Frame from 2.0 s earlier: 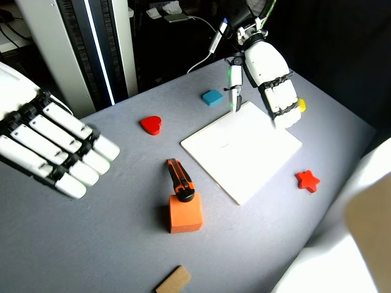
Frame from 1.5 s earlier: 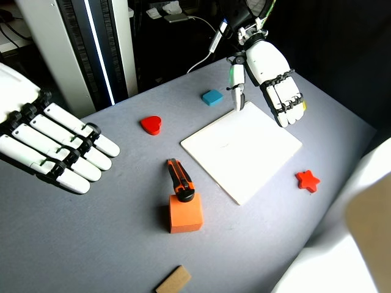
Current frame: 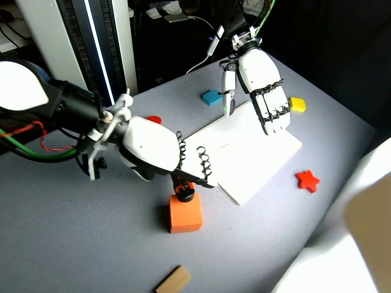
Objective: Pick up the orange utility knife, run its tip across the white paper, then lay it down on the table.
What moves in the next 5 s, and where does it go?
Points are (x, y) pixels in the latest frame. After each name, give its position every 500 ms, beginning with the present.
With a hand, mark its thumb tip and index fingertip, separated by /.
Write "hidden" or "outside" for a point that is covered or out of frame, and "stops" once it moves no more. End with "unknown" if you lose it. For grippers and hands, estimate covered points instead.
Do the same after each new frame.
orange and black utility knife: (181, 180) (181, 180) (181, 180) (179, 180) (174, 180) (180, 171) (198, 152) (220, 139) (237, 136) (246, 131) (253, 126)
orange cube: (186, 214) (186, 214) (186, 214) (180, 215) (166, 218) stops
left robot hand: (160, 171)/(212, 171) (164, 178)/(215, 175) (168, 185)/(219, 179) (169, 189)/(210, 181) (167, 192)/(185, 180) (177, 189)/(186, 173) (198, 175)/(199, 157) (224, 163)/(219, 145) (246, 160)/(236, 142) (260, 157)/(248, 137) (270, 150)/(256, 130)
right robot hand: (227, 116)/(268, 134) (228, 116)/(268, 134) (229, 115)/(269, 134) (229, 115)/(268, 134) (227, 115)/(267, 133) (229, 116)/(269, 134) (241, 119)/(281, 135) (261, 121)/(304, 135) (274, 123)/(319, 134) (279, 124)/(323, 134) (282, 125)/(326, 134)

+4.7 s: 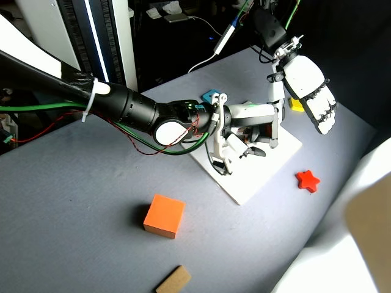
orange and black utility knife: (250, 129) (255, 124) (254, 128) (254, 139) (262, 150) (247, 148) hidden (180, 173) stops
left robot hand: (265, 154)/(252, 134) (274, 147)/(258, 127) (271, 151)/(257, 131) (273, 162)/(258, 142) (280, 174)/(264, 154) (260, 167)/(247, 152) (200, 174)/(208, 160) (177, 180)/(186, 168) (172, 172)/(199, 174) (168, 166)/(211, 169) (160, 145)/(206, 150)
right robot hand: (280, 124)/(323, 134) (283, 125)/(328, 134) (282, 125)/(327, 136) (282, 125)/(326, 136) (281, 126)/(325, 137) (278, 126)/(323, 137) (246, 125)/(285, 143) (217, 125)/(255, 146) (217, 124)/(256, 145) (219, 123)/(257, 144) (220, 122)/(258, 142)

